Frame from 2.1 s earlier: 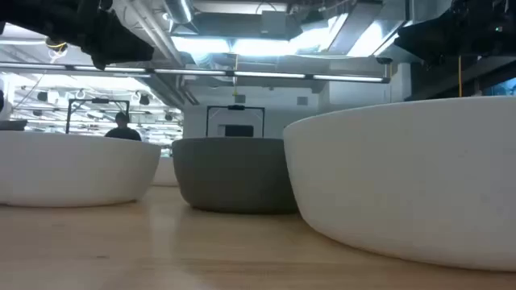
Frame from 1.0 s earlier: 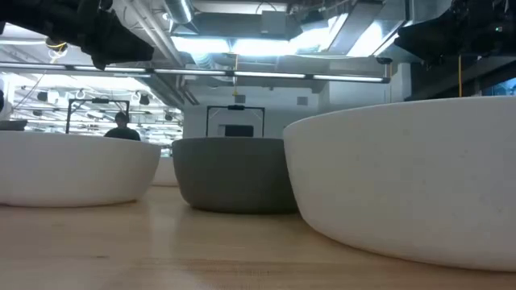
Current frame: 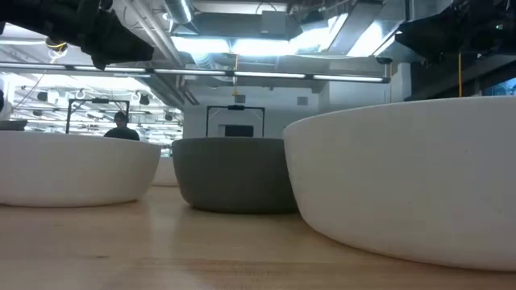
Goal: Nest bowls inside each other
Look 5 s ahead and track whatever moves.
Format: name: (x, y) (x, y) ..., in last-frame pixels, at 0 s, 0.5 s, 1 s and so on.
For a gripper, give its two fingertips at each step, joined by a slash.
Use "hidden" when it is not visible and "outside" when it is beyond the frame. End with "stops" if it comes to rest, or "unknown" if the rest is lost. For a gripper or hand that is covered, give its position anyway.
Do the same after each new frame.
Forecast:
robot's right gripper: (402, 26)/(398, 35) (403, 26)/(400, 34) (384, 61)/(384, 71) (406, 91)/(402, 100) (413, 126)/(406, 129) (418, 161)/(411, 160) (414, 171)/(408, 169) (409, 176)/(409, 176) (406, 156)/(406, 156) (430, 102)/(429, 102) (495, 73)/(495, 73)

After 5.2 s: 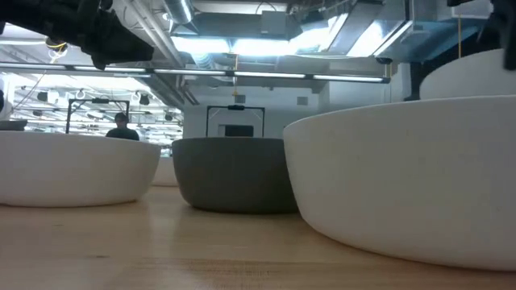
white bowl: (493, 93) (510, 110) hidden hidden hidden hidden hidden hidden hidden hidden hidden
dark gray bowl: (249, 175) (249, 175) (249, 175) (249, 175) (249, 175) (249, 175) (249, 175) (249, 175) (247, 175) (243, 175) (238, 175)
robot's right gripper: outside outside outside outside outside (507, 103)/(494, 115) (394, 112)/(400, 120) (375, 139)/(382, 143) (370, 171)/(377, 172) (372, 173)/(373, 173) (377, 165)/(377, 165)

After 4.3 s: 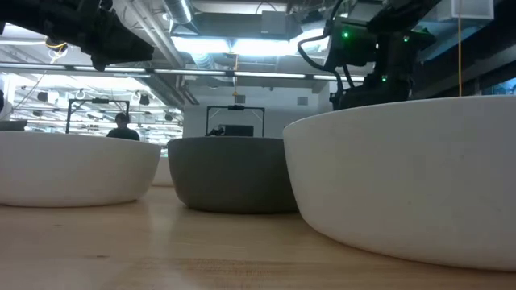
white bowl: hidden hidden hidden (402, 108) (476, 77) (511, 99) hidden hidden hidden hidden hidden
robot's right gripper: (371, 173)/(374, 173) (375, 171)/(375, 171) (391, 159)/(392, 159) (410, 119)/(410, 119) (496, 93)/(496, 93) outside outside (495, 135)/(498, 141) (465, 128)/(471, 138) (401, 61)/(401, 80) (372, 94)/(365, 109)

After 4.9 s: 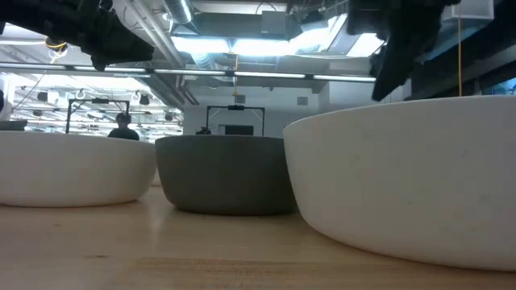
white bowl: (451, 181) (451, 181) (451, 181) (451, 181) (451, 181) (451, 181) (451, 181) (452, 181) (465, 180) (463, 152) (443, 80)
robot's right gripper: (381, 89)/(375, 103) (353, 91)/(345, 106) (371, 68)/(354, 91) (380, 54)/(357, 87) (391, 37)/(357, 84) (391, 102)/(362, 121) (400, 156)/(370, 164) (383, 157)/(373, 160) (379, 159)/(378, 159) (352, 102)/(351, 102) (351, 57)/(351, 57)

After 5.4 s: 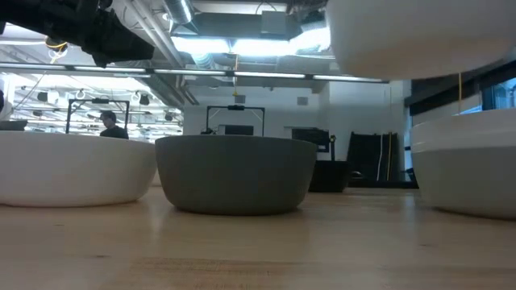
white bowl: (506, 167) (502, 166) (498, 166) stops
white bowl: (506, 150) (502, 150) (498, 150) stops
white bowl: (427, 23) (451, 61) (475, 99) (493, 130) stops
white bowl: (68, 169) (68, 169) (68, 169) (68, 169) (68, 169) (68, 169) (68, 169) (68, 169) (68, 169) (79, 169) (139, 133)
dark gray bowl: (236, 175) (236, 175) (236, 175) (236, 175) (236, 175) (236, 175) (236, 175) (236, 175) (236, 175) (238, 175) (257, 175)
light gray bowl: (506, 182) (502, 182) (498, 183) stops
robot's left gripper: (154, 56)/(154, 51) (154, 56)/(154, 51) (153, 56)/(154, 51) (153, 58)/(154, 53) (157, 37)/(156, 32) (163, 59)/(159, 54) (148, 95)/(141, 88) (137, 128)/(125, 124) (136, 157)/(125, 157) (132, 161)/(130, 162) (161, 141)/(161, 141)
robot's right gripper: (396, 38)/(396, 38) (447, 69)/(447, 69) (476, 106)/(476, 106) (466, 104)/(467, 114) (402, 74)/(407, 83) (395, 73)/(402, 82) (383, 72)/(390, 80) (384, 73)/(390, 80) (384, 73)/(390, 81) (384, 73)/(390, 80) (390, 76)/(395, 83)

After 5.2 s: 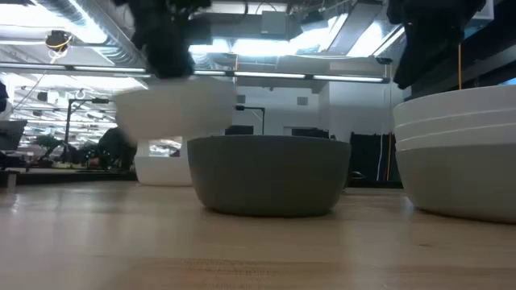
white bowl: (175, 109) (246, 21) (356, 0) (345, 32) (357, 55) (350, 70) (349, 77) (369, 55) (389, 52) (406, 28) (414, 26)
robot's left gripper: (195, 102)/(195, 102) (258, 39)/(258, 39) (362, 6)/(362, 6) (329, 52)/(329, 52) (328, 87)/(328, 87) (323, 91)/(323, 91) (322, 91)/(322, 91) (338, 80)/(340, 79) (338, 54)/(341, 51) (318, 20)/(319, 16) (248, 21)/(248, 17)
robot's right gripper: (400, 83)/(404, 89) (417, 64)/(421, 72) (420, 59)/(424, 68) (416, 41)/(417, 57) (390, 42)/(391, 60) (371, 64)/(375, 80) (370, 81)/(371, 87) (374, 87)/(374, 87) (379, 86)/(379, 87) (394, 66)/(394, 67) (416, 64)/(416, 65)

